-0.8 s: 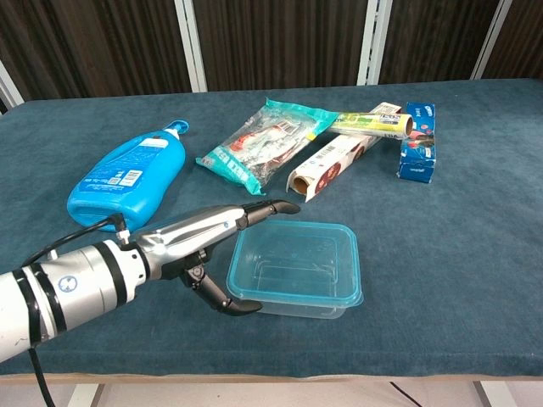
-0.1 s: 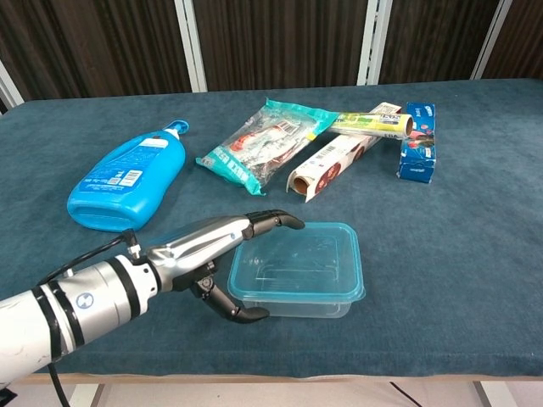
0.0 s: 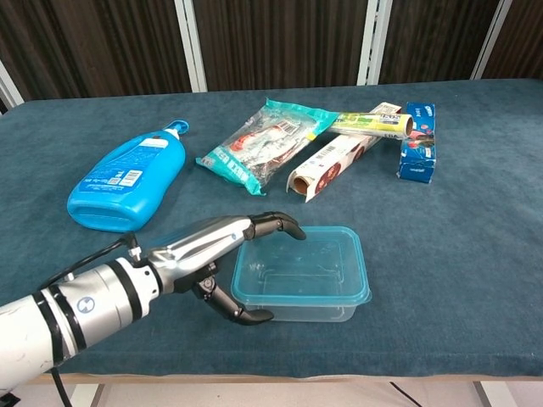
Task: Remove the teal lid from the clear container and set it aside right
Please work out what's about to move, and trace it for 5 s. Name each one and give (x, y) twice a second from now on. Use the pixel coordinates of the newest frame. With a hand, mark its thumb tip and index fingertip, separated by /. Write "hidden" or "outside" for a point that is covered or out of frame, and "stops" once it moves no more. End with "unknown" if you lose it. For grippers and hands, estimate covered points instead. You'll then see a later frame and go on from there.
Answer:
teal plastic lid: (300, 265) (307, 270) (307, 269) (306, 269) (305, 269) (305, 268) (304, 266) (304, 264) (304, 264) (304, 261) (305, 253)
left hand: (273, 315)/(305, 237) (282, 320)/(311, 241) (280, 319)/(309, 240) (280, 319)/(308, 240) (279, 319)/(307, 240) (278, 318)/(307, 239) (278, 317)/(305, 238) (278, 318)/(305, 240) (277, 320)/(306, 241) (280, 318)/(309, 234) (287, 302)/(310, 228)
right hand: outside (473, 233)/(418, 178) (406, 300)/(364, 262) (369, 320)/(339, 292) (357, 316)/(333, 291) (353, 315)/(332, 288) (354, 307)/(335, 278) (354, 293)/(337, 263) (345, 284)/(331, 260) (336, 281)/(330, 266) (334, 282)/(336, 269)

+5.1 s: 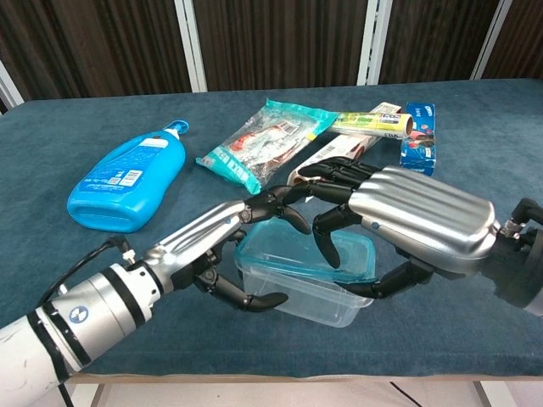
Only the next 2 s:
teal plastic lid: (305, 251) (328, 228) (372, 139) (422, 174) (452, 195)
clear plastic container: (306, 273) (319, 282) (311, 292) stops
left hand: (288, 297)/(309, 232) (249, 254)/(265, 158) (181, 208)/(191, 122) (160, 224)/(174, 139) (147, 233)/(165, 148)
right hand: (334, 281)/(337, 267) (330, 240)/(337, 226) (383, 138)/(395, 127) (427, 181)/(421, 172) (453, 206)/(436, 199)

